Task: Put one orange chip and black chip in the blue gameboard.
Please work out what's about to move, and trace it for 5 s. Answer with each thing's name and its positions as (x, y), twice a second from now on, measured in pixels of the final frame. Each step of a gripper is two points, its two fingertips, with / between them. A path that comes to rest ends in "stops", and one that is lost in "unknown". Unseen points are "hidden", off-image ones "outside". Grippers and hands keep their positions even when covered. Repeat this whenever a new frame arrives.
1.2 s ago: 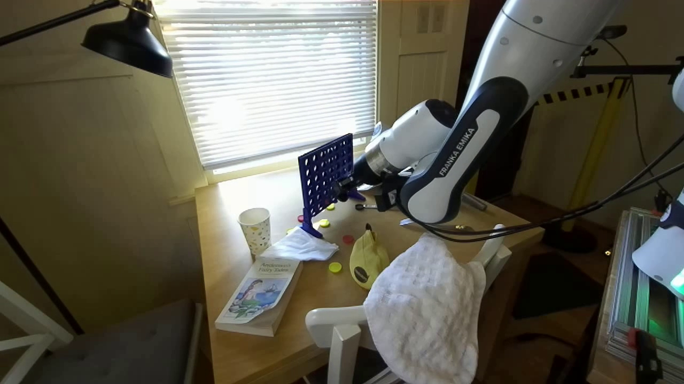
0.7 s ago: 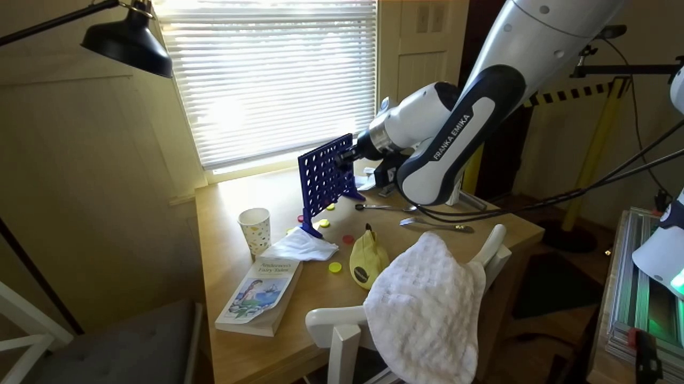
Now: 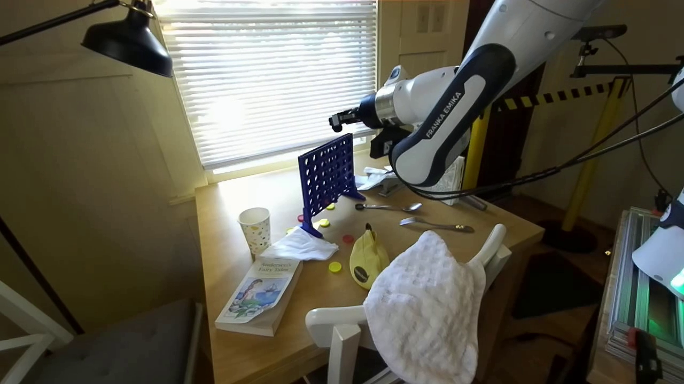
black chip: (337, 127) (329, 131) (322, 135) (326, 138) (324, 141) (322, 141) (321, 142) (316, 143) (313, 145) stops
gripper: (336, 120)/(328, 122) (321, 124)/(314, 125) (322, 129)/(315, 129) (326, 134)/(319, 134) (323, 135)/(317, 135) (321, 135)/(315, 135) (322, 136)/(315, 136) (317, 138)/(310, 137) (313, 140)/(307, 140) (309, 143)/(302, 142) (308, 143)/(301, 143)

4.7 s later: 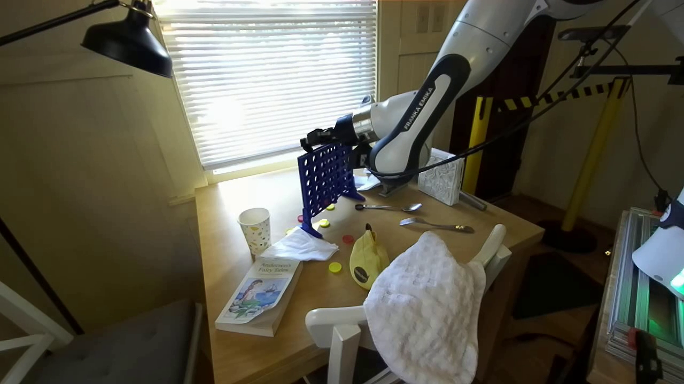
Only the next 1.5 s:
black chip: (309, 148) (314, 172) (324, 213) (324, 213)
red-orange chip: (301, 219) (291, 224) (270, 233) (267, 235)
red-orange chip: (325, 203) (325, 208) (321, 221) (315, 226)
gripper: (308, 143)/(301, 143) (311, 144)/(299, 144) (316, 143)/(297, 142) (320, 126)/(300, 126)

